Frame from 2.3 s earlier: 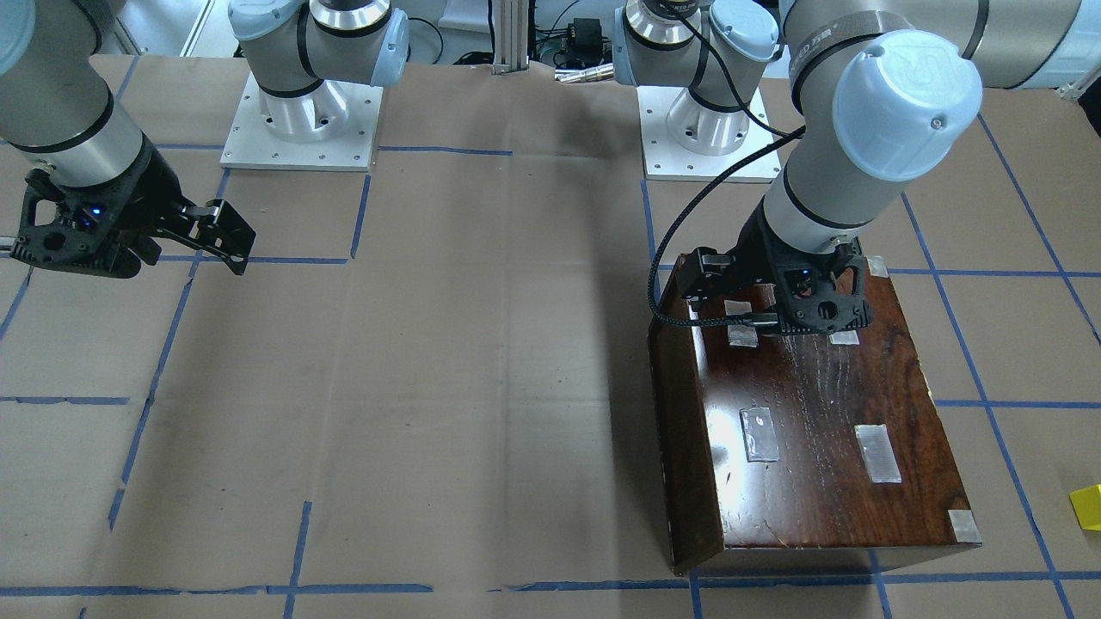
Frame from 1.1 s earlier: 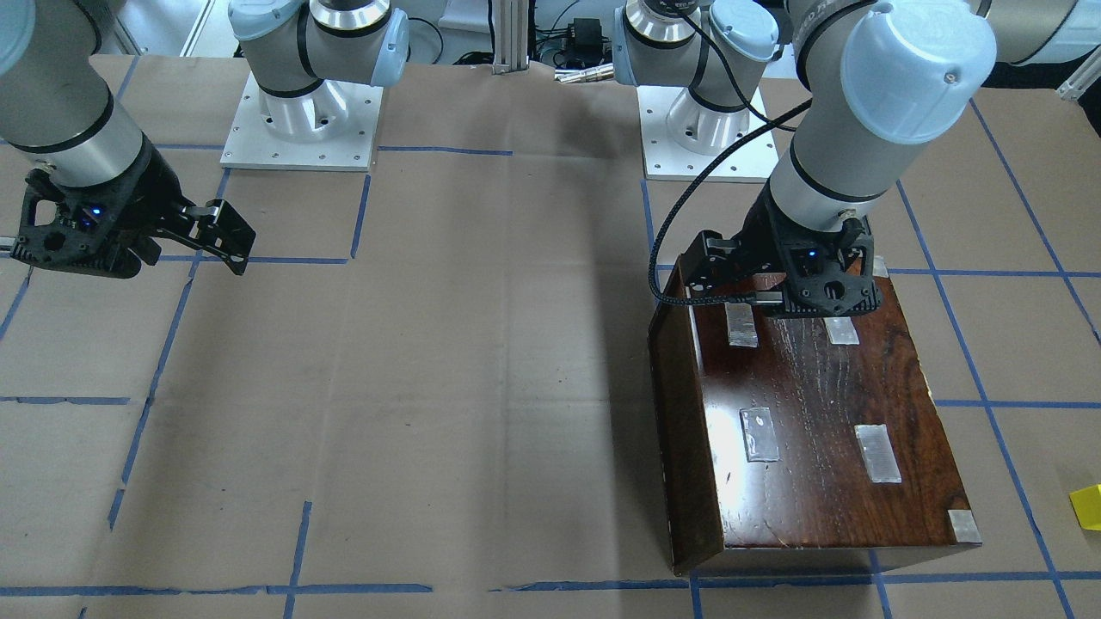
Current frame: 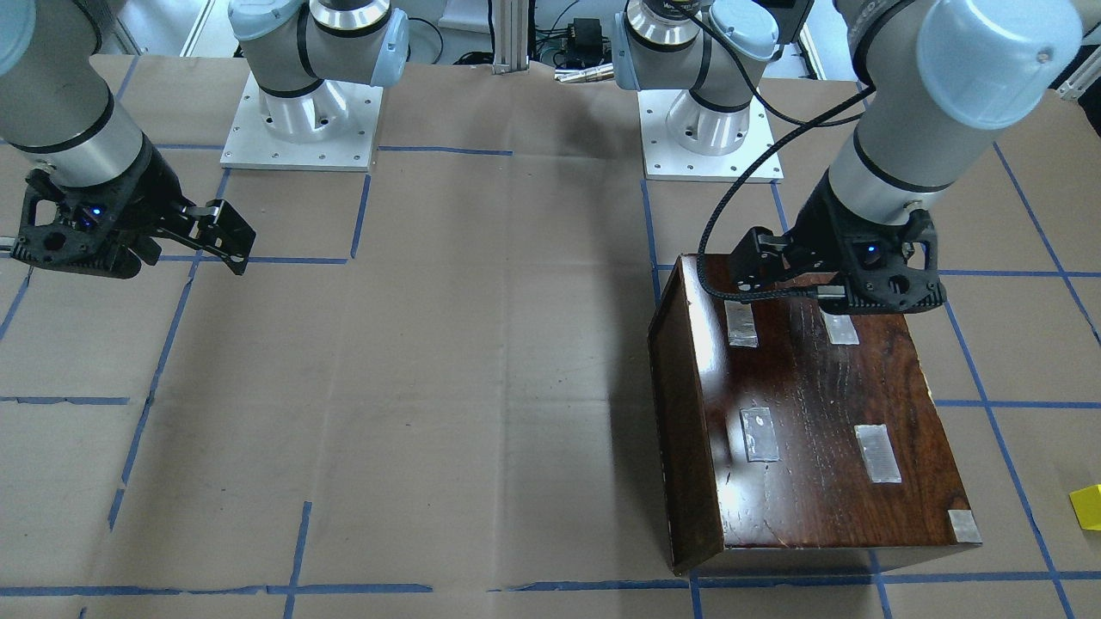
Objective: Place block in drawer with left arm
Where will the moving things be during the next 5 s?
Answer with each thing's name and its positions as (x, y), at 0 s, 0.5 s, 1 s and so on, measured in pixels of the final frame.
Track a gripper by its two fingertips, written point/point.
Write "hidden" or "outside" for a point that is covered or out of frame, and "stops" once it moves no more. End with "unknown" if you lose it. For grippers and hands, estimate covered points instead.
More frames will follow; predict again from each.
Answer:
robot's left gripper: (824, 297)/(744, 298) (928, 305)/(848, 302) (1014, 319)/(944, 320) (1034, 366)/(973, 362) (1014, 400)/(957, 394) (993, 413)/(940, 406) (978, 414)/(927, 407) (970, 413)/(921, 406) (962, 409)/(913, 402) (959, 408)/(911, 401) (981, 402)/(930, 396)

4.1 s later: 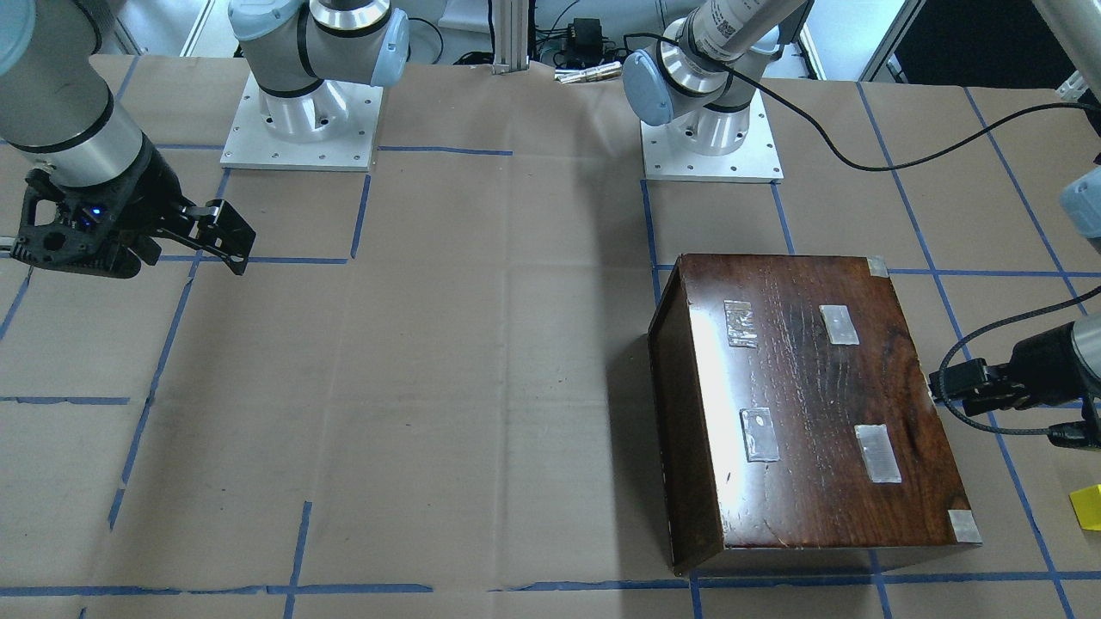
light wooden drawer: hidden hidden hidden (888, 406) (907, 406) (920, 406) (929, 406) stops
robot's left gripper: (961, 408)/(912, 401) (961, 408)/(913, 401) (989, 399)/(938, 393) (1021, 383)/(969, 382) (1049, 373)/(995, 374) (1064, 366)/(1010, 368) (1077, 361)/(1021, 365) (1092, 360)/(1035, 363) outside/(1085, 395) outside outside/(1093, 500)

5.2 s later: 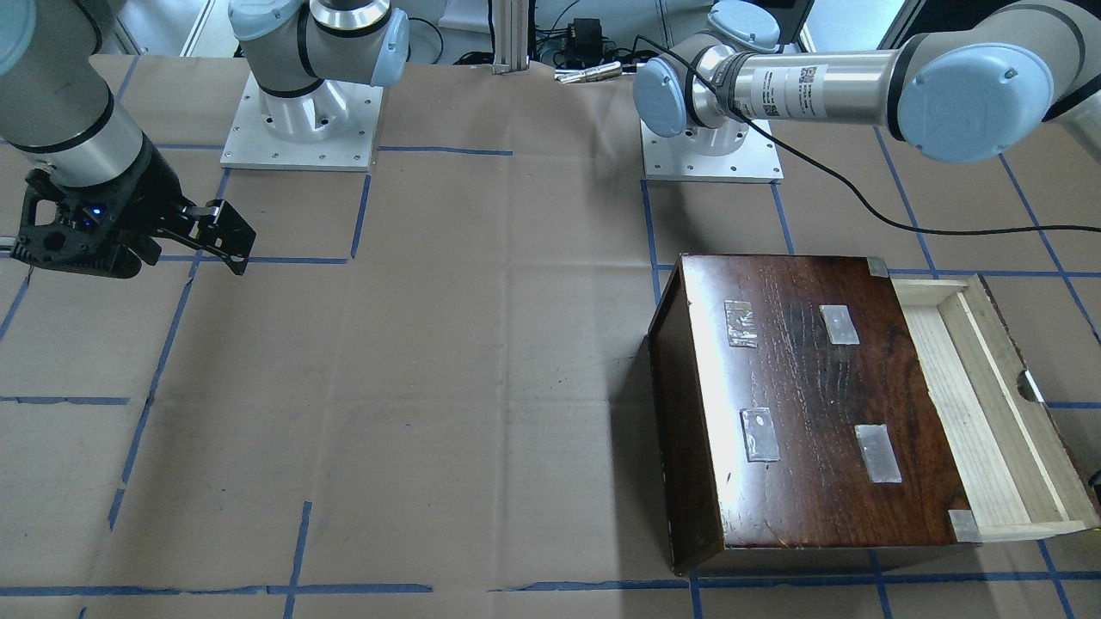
yellow block: (1091, 507) (1091, 507) (1093, 460) (1097, 407) (1089, 362) (1016, 368) (958, 375) (957, 384) stops
robot's left gripper: outside/(1089, 509) outside/(1077, 515) outside/(1081, 510) outside outside/(1078, 371) (999, 364)/(962, 361) (958, 389)/(922, 386) (953, 400)/(918, 398) (953, 402)/(918, 399) (954, 402)/(919, 399) (962, 401)/(917, 398)

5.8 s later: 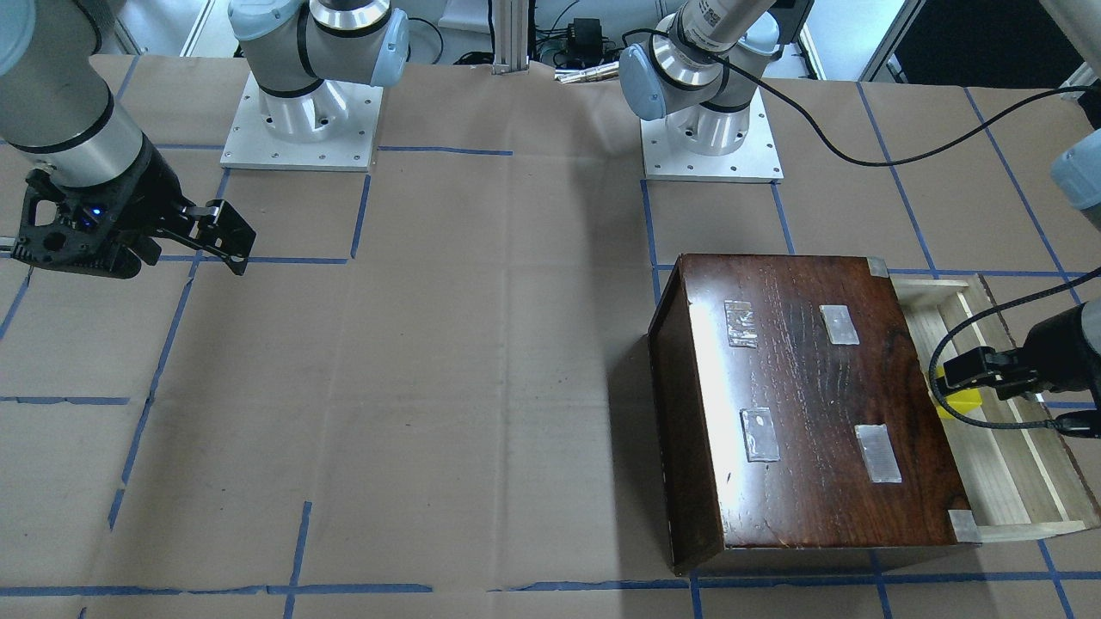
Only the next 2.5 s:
robot's left gripper: (1001, 387)/(943, 384) (1003, 335)/(932, 335) (893, 297)/(814, 297) (801, 272)/(720, 272) (790, 269)/(709, 269) (789, 271)/(708, 270)

